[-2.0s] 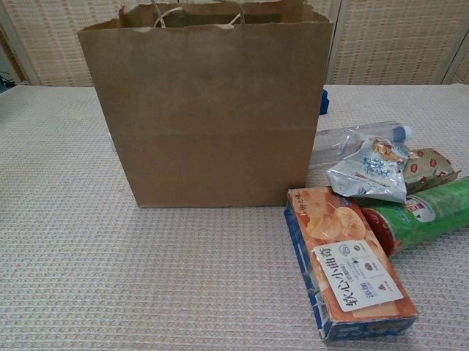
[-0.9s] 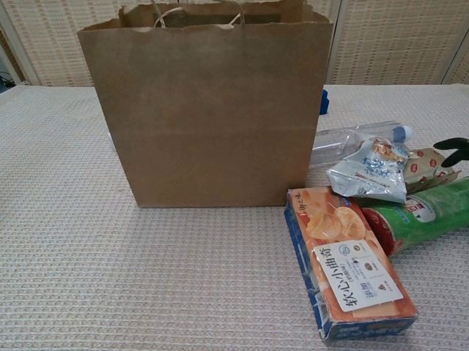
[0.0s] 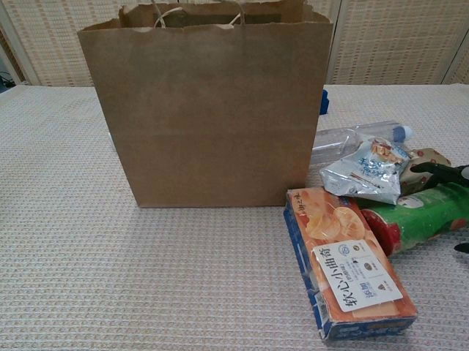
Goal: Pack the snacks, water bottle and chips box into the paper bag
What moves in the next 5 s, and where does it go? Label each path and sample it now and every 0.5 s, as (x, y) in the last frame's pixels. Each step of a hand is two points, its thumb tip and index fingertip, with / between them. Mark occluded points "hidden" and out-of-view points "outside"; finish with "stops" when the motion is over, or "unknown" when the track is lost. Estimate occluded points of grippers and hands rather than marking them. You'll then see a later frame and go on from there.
green chips can: (423, 217) (424, 226) (450, 148) hidden hidden hidden (258, 12) hidden hidden hidden hidden
pale blue snack pouch: (367, 172) (369, 170) (387, 143) (377, 171) (374, 176) stops
black and silver robot hand: (454, 248)/(410, 169) (465, 242)/(443, 200) outside outside outside outside (243, 18)/(220, 1) outside outside (437, 154)/(405, 70) (402, 202)/(361, 129)

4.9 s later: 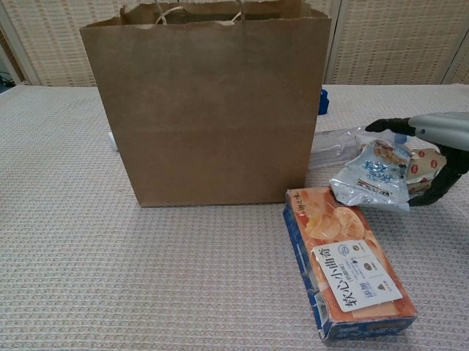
pale blue snack pouch: (374, 176) (373, 181) (399, 195) (394, 187) (398, 150) (410, 91) (458, 6) hidden hidden (267, 6) hidden
gold foil snack packet: (416, 173) (417, 172) (424, 179) (427, 181) stops
black and silver robot hand: (407, 203)/(365, 129) (380, 199)/(347, 129) (393, 194)/(369, 151) (392, 176)/(386, 158) (410, 137)/(413, 130) (437, 79)/(446, 73) outside outside outside outside outside

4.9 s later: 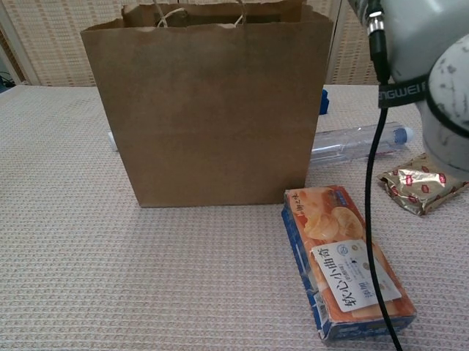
gold foil snack packet: (427, 182) (427, 182) (427, 182) (426, 182) (424, 186) (429, 169) hidden hidden (236, 7) (245, 6) hidden
black and silver robot hand: outside (432, 17)/(407, 0) (454, 114)/(424, 64) (453, 195)/(420, 126) (437, 208)/(409, 148) (443, 183)/(421, 143) outside outside (242, 12)/(220, 0) (246, 6)/(224, 0) outside

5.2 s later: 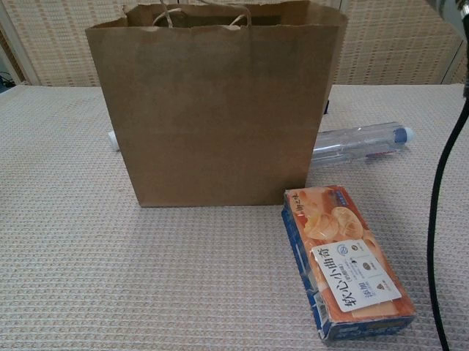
clear plastic water bottle: (354, 144) (354, 144) (354, 144) (354, 144) (357, 137) (364, 121) (435, 13) hidden (265, 2) (253, 11) (270, 19)
black and silver robot hand: outside outside (392, 92)/(371, 34) (379, 149)/(364, 88) (359, 153)/(349, 106) (345, 132)/(348, 110) (414, 1)/(418, 0) outside outside outside outside

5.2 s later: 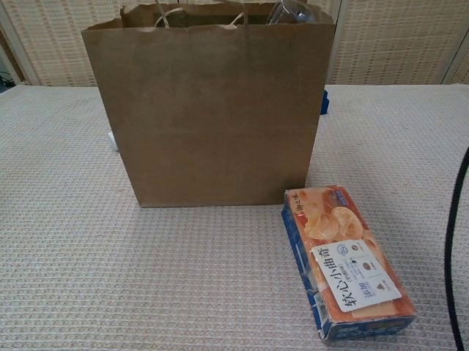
orange and blue cookie box: (345, 262) (345, 262) (345, 262) (345, 262) (345, 262) (345, 262) (345, 262) (356, 254) (371, 247) stops
black and silver robot hand: outside (421, 79)/(363, 0) (433, 131)/(364, 28) (425, 205)/(337, 91) (395, 261)/(292, 162) (340, 271)/(255, 223) (326, 312)/(244, 281) (378, 307)/(296, 277) (424, 282)/(339, 250) (450, 257)/(376, 193) (465, 244)/(405, 147)

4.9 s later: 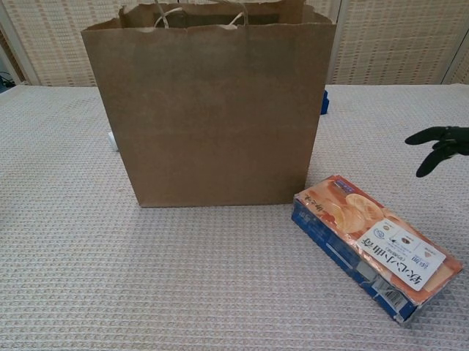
orange and blue cookie box: (374, 246) (374, 246) (374, 246) (374, 246) (374, 246) (374, 246) (376, 245) (383, 242) (391, 237) stops
black and silver robot hand: (468, 238)/(405, 141) (449, 270)/(406, 169) (400, 269)/(373, 169) (382, 284)/(353, 178) (385, 297)/(341, 184) (399, 300)/(350, 188) (396, 303)/(347, 192) (422, 284)/(374, 175) (434, 269)/(397, 165) (413, 269)/(392, 170) (410, 261)/(394, 165)

